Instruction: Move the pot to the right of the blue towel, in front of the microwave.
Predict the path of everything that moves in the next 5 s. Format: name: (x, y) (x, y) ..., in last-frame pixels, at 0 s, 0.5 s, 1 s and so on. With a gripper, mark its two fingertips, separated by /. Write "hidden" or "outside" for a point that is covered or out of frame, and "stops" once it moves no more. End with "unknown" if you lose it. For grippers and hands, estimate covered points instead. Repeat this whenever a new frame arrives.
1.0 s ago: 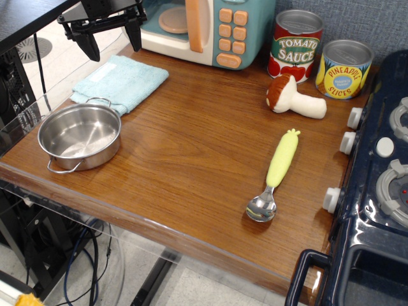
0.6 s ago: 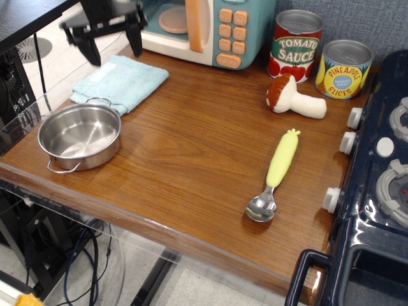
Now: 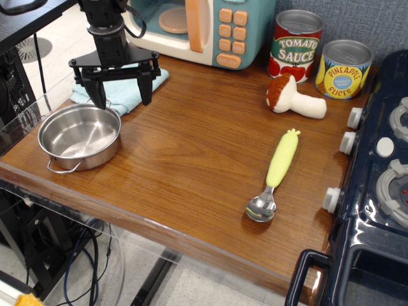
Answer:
silver metal pot: (80, 136) (80, 136) (80, 136) (84, 134) (89, 132) (97, 110) (142, 84) (168, 86) (182, 94) (186, 95) (186, 95)
black robot gripper: (102, 109)/(147, 105) (99, 124)/(145, 123) (104, 136)/(149, 138) (112, 136)/(140, 139) (120, 136)/(132, 140) (129, 112)/(141, 116) (172, 87)/(184, 92) (196, 93)/(207, 98) (209, 105)/(218, 110) (206, 107)/(228, 114) (198, 101)/(240, 108)

